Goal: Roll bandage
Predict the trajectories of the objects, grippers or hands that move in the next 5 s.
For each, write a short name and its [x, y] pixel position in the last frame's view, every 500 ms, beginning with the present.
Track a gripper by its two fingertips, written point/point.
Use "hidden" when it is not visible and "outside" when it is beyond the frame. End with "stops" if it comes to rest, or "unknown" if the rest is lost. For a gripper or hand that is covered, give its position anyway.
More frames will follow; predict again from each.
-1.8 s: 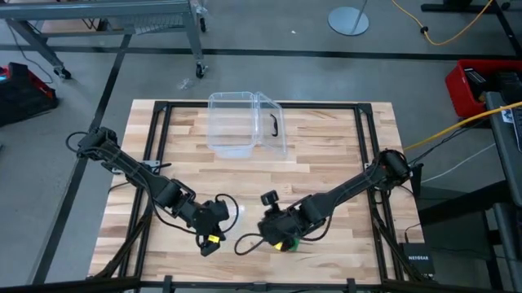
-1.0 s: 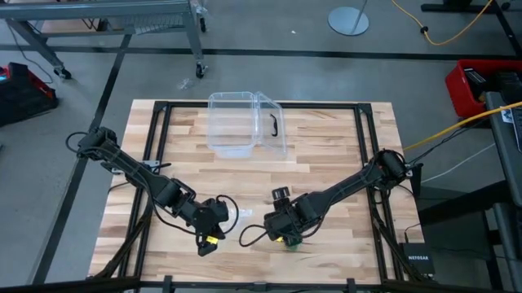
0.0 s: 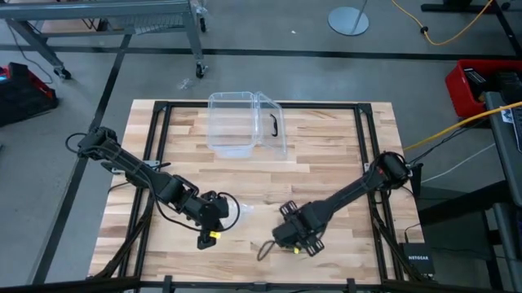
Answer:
green bandage roll: [291, 243] hidden hidden hidden [263, 224] [241, 214] [244, 216] [245, 218] [244, 216] stops
clear plastic wrapper: [237, 212] [237, 212] [237, 211] [238, 209] [241, 196] [243, 198] [244, 198] [244, 198] [241, 195] [238, 193] [229, 190]
robot's left gripper: [223, 229]/[223, 229] [222, 229]/[222, 229] [222, 229]/[222, 229] [225, 224]/[225, 224] [229, 208]/[229, 208] [236, 213]/[236, 213] [237, 211]/[237, 211] [236, 211]/[236, 211] [237, 210]/[237, 210] [237, 210]/[237, 210] [238, 215]/[238, 215]
robot's right gripper: [301, 238]/[294, 226] [302, 232]/[294, 222] [300, 234]/[293, 225] [296, 235]/[294, 228] [277, 223]/[275, 215] [256, 219]/[256, 211] [261, 221]/[262, 213] [261, 224]/[261, 216] [257, 218]/[257, 210] stops

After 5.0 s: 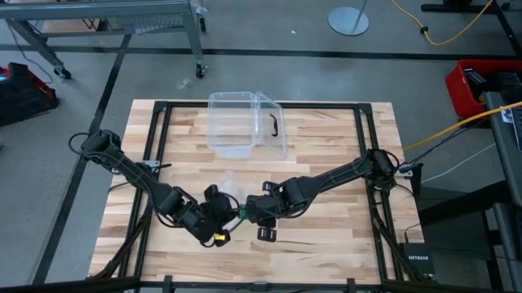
green bandage roll: [242, 212] [243, 216] [243, 217] [241, 223] [238, 228] [238, 230] [241, 230] [245, 230] [243, 225] [238, 219] [235, 205]
clear plastic wrapper: [229, 190] [228, 192] [229, 197] [229, 200] [227, 206] [225, 210] [225, 210] [224, 209] [219, 205] [213, 200] [207, 194]
robot's left gripper: [238, 215]/[238, 215] [238, 221]/[238, 221] [240, 228]/[240, 228] [240, 229]/[240, 229] [239, 233]/[239, 233] [238, 237]/[238, 237] [238, 238]/[238, 238] [241, 238]/[241, 238] [242, 232]/[242, 232] [239, 224]/[239, 224] [236, 213]/[236, 213]
robot's right gripper: [258, 219]/[260, 211] [260, 224]/[261, 216] [255, 225]/[257, 218] [248, 238]/[249, 231] [243, 243]/[244, 237] [236, 237]/[238, 232] [231, 240]/[235, 225] [227, 238]/[234, 228] [212, 232]/[220, 230] [206, 225]/[214, 223] [204, 205]/[209, 204]

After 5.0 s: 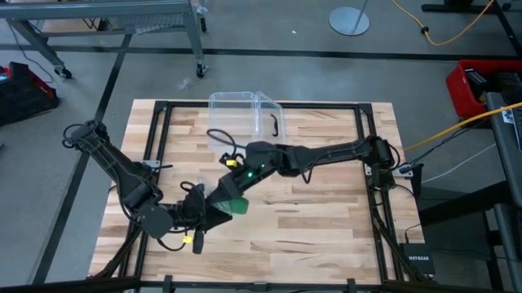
green bandage roll: [235, 205] [238, 190] [237, 188] [233, 186] [231, 191] [228, 199] [225, 202] [223, 204] [224, 206] [230, 204] [233, 206]
clear plastic wrapper: [207, 194] [210, 178] [206, 178] [207, 178] [208, 183] [205, 192] [201, 199] [201, 203] [204, 210] [211, 212] [215, 211]
robot's left gripper: [236, 213]/[236, 213] [236, 201]/[236, 201] [236, 197]/[236, 197] [236, 193]/[236, 193] [238, 194]/[238, 194] [236, 200]/[236, 200] [229, 203]/[229, 203] [227, 205]/[227, 205] [232, 209]/[232, 209] [236, 210]/[236, 210] [239, 211]/[239, 211]
robot's right gripper: [204, 205]/[209, 204] [212, 191]/[212, 191] [214, 193]/[212, 192] [217, 202]/[215, 194] [219, 218]/[216, 202] [215, 232]/[214, 215] [211, 238]/[206, 220] [210, 242]/[204, 223] [214, 249]/[208, 230] [221, 249]/[216, 232] [226, 241]/[223, 223]

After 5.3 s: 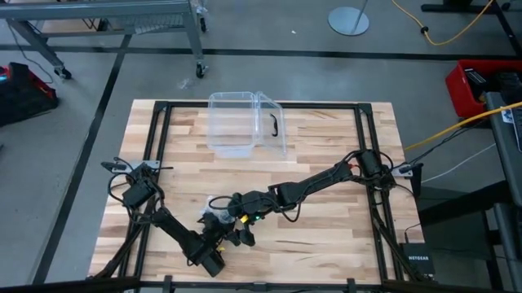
green bandage roll: [234, 207] [234, 208] [235, 208] hidden hidden hidden hidden [246, 195] [245, 194] [246, 199] [247, 204]
clear plastic wrapper: [217, 211] [217, 212] [217, 212] [219, 211] [219, 208] [216, 207] [212, 212] [207, 211] [202, 206] [198, 207] [193, 207]
robot's left gripper: [240, 211]/[240, 211] [240, 215]/[240, 215] [240, 216]/[240, 216] [239, 216]/[239, 216] [239, 216]/[239, 216] [230, 216]/[230, 216] [216, 231]/[216, 231] [213, 226]/[213, 226] [206, 215]/[206, 215] [203, 214]/[203, 214] [197, 221]/[197, 221]
robot's right gripper: [225, 241]/[222, 223] [226, 244]/[223, 226] [228, 244]/[226, 227] [232, 235]/[229, 219] [234, 227]/[233, 211] [240, 227]/[240, 211] [237, 215]/[238, 199] [241, 213]/[245, 199] [236, 203]/[244, 189] [232, 211]/[242, 199] [234, 202]/[249, 195]

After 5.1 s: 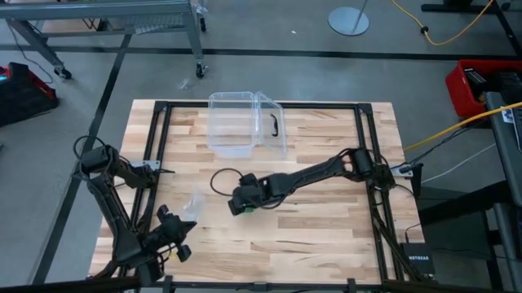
green bandage roll: [247, 205] [245, 205] [243, 205] [236, 214] [227, 229] [217, 243] [211, 252] [215, 252] [218, 248] [219, 253] [217, 259]
clear plastic wrapper: [193, 208] [194, 220] [195, 225] [196, 225] [198, 225] [201, 225] [204, 232] [207, 236] [208, 237] [208, 241] [207, 245]
robot's left gripper: [196, 223]/[196, 223] [193, 240]/[193, 240] [192, 243]/[192, 243] [192, 243]/[192, 243] [192, 243]/[192, 243] [191, 240]/[191, 240] [205, 242]/[205, 242] [207, 249]/[207, 249] [208, 254]/[208, 254] [212, 256]/[212, 256] [214, 262]/[214, 262]
robot's right gripper: [235, 205]/[250, 199] [236, 208]/[252, 205] [231, 202]/[247, 201] [240, 204]/[250, 203] [237, 217]/[242, 213] [222, 246]/[225, 239] [216, 268]/[218, 260] [222, 262]/[225, 255] [228, 256]/[231, 249] [223, 264]/[227, 259] [222, 274]/[226, 270]

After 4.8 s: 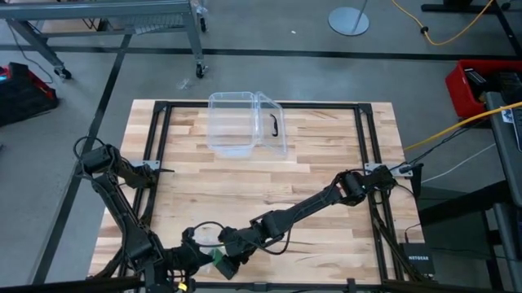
green bandage roll: [219, 260] [214, 257] [210, 255] [206, 252] [205, 255] [204, 256] [200, 256] [201, 258] [202, 265] [199, 259] [197, 252]
clear plastic wrapper: [208, 244] [206, 246] [204, 247] [201, 248] [200, 250] [199, 251] [196, 253] [196, 257] [199, 266] [197, 260] [196, 255]
robot's left gripper: [215, 259]/[215, 259] [214, 264]/[214, 264] [211, 272]/[211, 272] [212, 271]/[212, 271] [213, 270]/[213, 270] [211, 269]/[211, 269] [206, 272]/[206, 272] [202, 276]/[202, 276] [196, 281]/[196, 281] [195, 279]/[195, 279] [188, 259]/[188, 259]
robot's right gripper: [222, 273]/[227, 268] [217, 268]/[222, 265] [205, 253]/[210, 250] [198, 259]/[209, 255] [202, 272]/[214, 267] [196, 271]/[209, 270] [198, 270]/[211, 267] [199, 268]/[212, 265] [199, 265]/[211, 261] [221, 271]/[222, 264] [237, 245]/[239, 231]

